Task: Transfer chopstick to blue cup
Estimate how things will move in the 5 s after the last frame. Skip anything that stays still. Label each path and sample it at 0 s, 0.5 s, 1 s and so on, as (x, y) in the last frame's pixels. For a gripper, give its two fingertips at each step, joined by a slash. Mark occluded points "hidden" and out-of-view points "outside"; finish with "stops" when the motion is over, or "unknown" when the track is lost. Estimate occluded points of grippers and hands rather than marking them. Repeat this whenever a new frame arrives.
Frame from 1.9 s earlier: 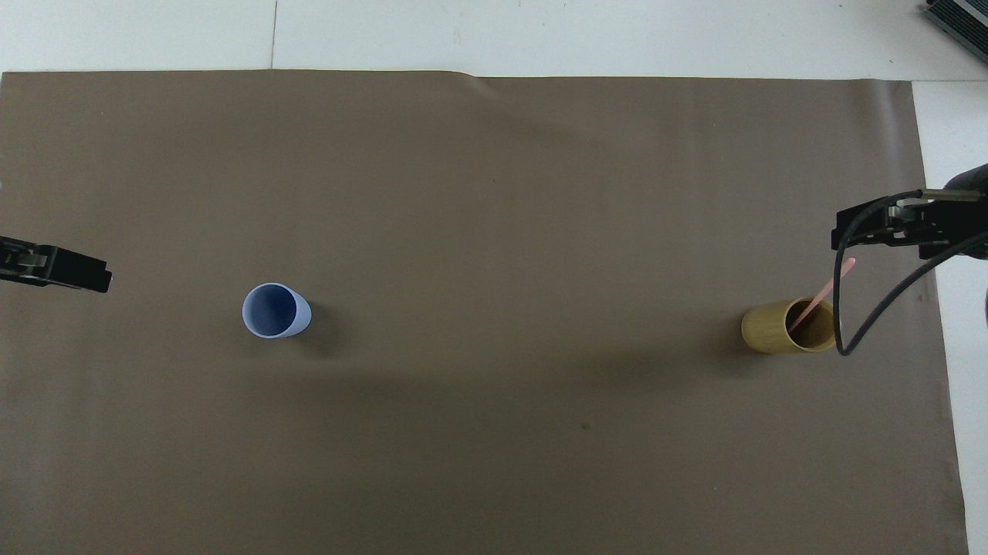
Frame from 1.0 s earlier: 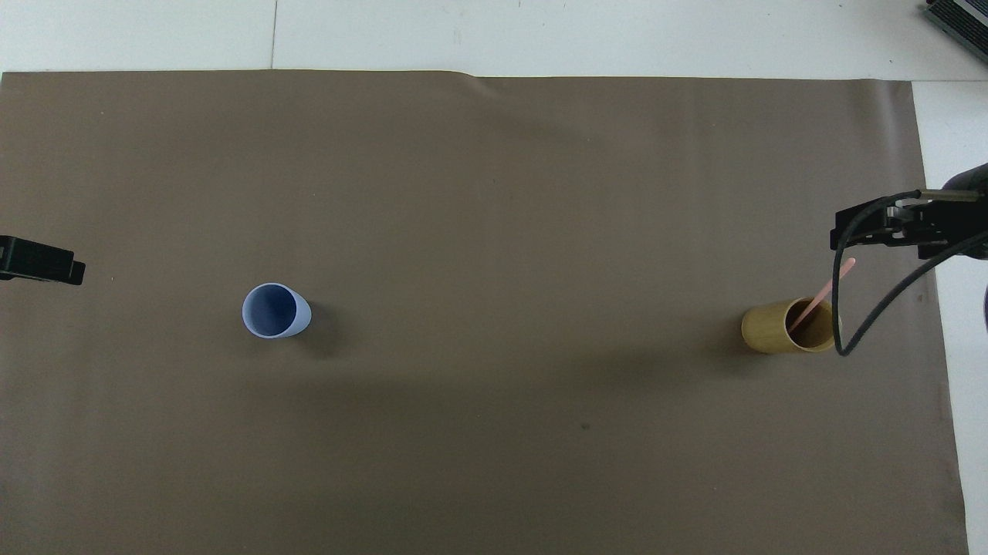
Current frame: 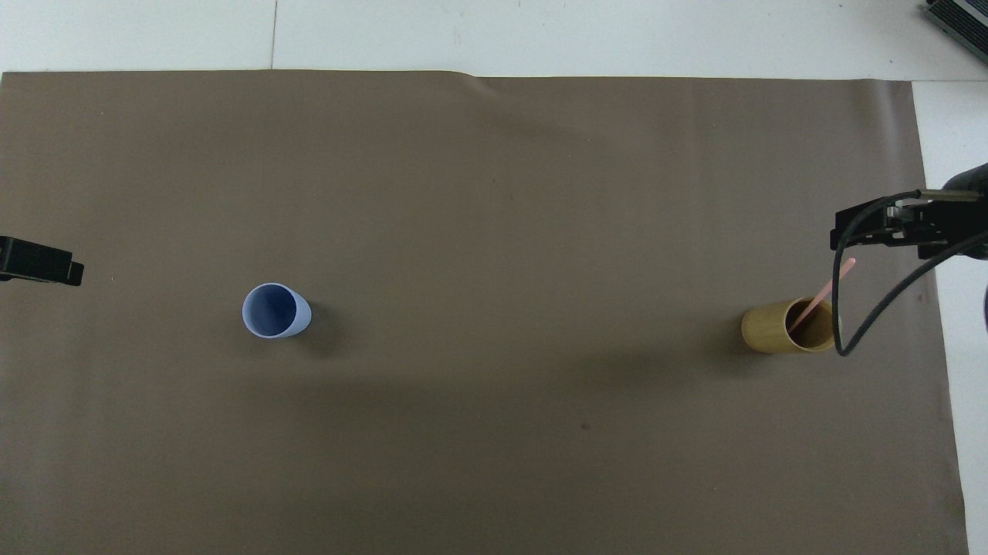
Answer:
robot's left gripper: (69, 273)/outside (68, 273)/outside (68, 273)/outside (68, 273)/outside (68, 273)/outside (68, 273)/outside (69, 274)/outside (112, 281)/(28, 274) (222, 283)/(153, 284) (266, 298)/(205, 302) (277, 303)/(226, 305)
robot's right gripper: (920, 248)/(836, 240) (920, 248)/(836, 240) (920, 248)/(837, 240) (920, 248)/(837, 240) (920, 248)/(837, 240) (922, 245)/(839, 237) (899, 245)/(824, 235) (889, 256)/(818, 251) (885, 264)/(825, 263) (855, 262)/(838, 262) (862, 244)/(856, 244)

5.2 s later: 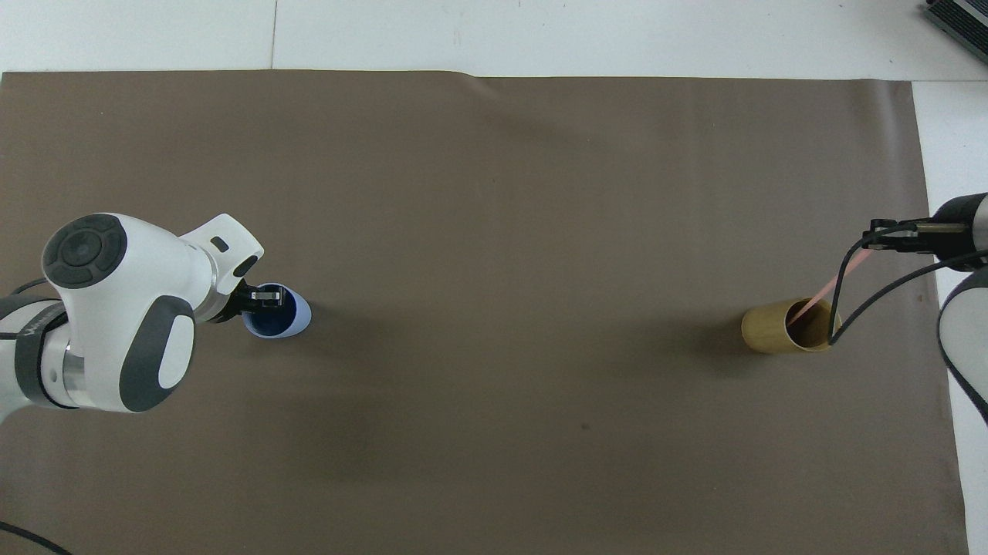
blue cup: (276, 311) (287, 290) (416, 316) (501, 327) (521, 330) stops
pink chopstick: (826, 291) (837, 297) (843, 296) (738, 290) (677, 290) (669, 293) (662, 296) (637, 309) (618, 305) (585, 302) (561, 315)
robot's left gripper: (275, 304)/(241, 305) (266, 281)/(263, 281) (391, 307)/(388, 307) (476, 318)/(473, 317) (497, 321)/(493, 321) (497, 318)/(495, 317) (514, 316)/(475, 308) (457, 285)/(393, 278) (302, 267)/(232, 259) (191, 270)/(119, 261) (116, 260)/(35, 248)
robot's right gripper: (875, 240)/(868, 240) (896, 248)/(889, 246) (905, 244)/(898, 242) (803, 247)/(798, 243) (744, 259)/(740, 253) (740, 260)/(736, 254) (735, 263)/(730, 258) (704, 274)/(699, 269) (657, 269)/(653, 265) (618, 275)/(613, 271) (609, 279)/(604, 276)

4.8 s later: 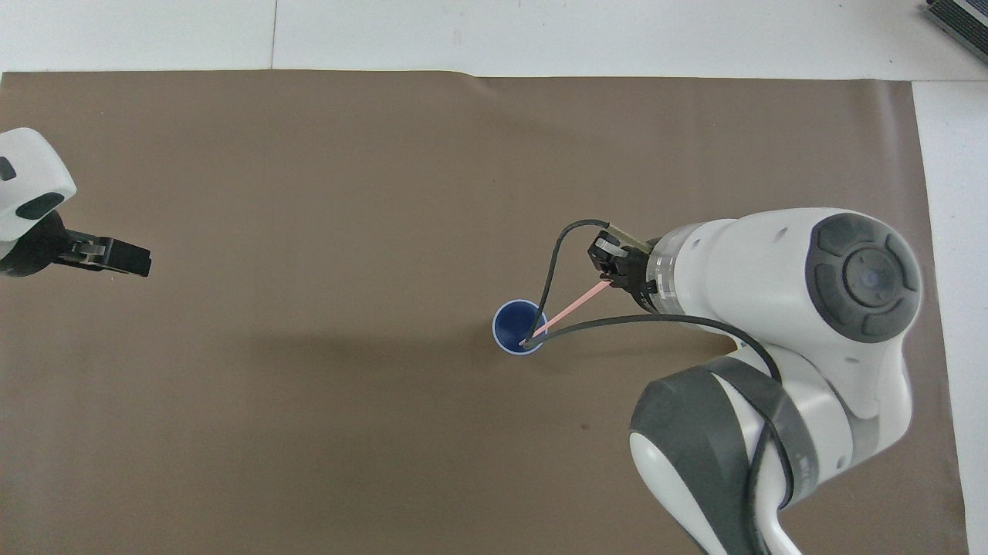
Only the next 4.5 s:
pink chopstick: (567, 311) (551, 321) (545, 312) (539, 308) stops
robot's left gripper: (145, 265)/(68, 255) (93, 259)/(5, 245) (84, 267)/outside (87, 266)/outside (96, 264)/(8, 249) (82, 266)/outside (75, 274)/outside (70, 277)/outside stops
robot's right gripper: (614, 279)/(609, 276) (590, 289)/(585, 286) (587, 286)/(576, 280) (592, 281)/(564, 266) (603, 271)/(559, 246) (692, 228)/(627, 207) (790, 234)/(718, 218) (854, 233)/(772, 226) (874, 235)/(788, 230) (866, 239)/(781, 232)

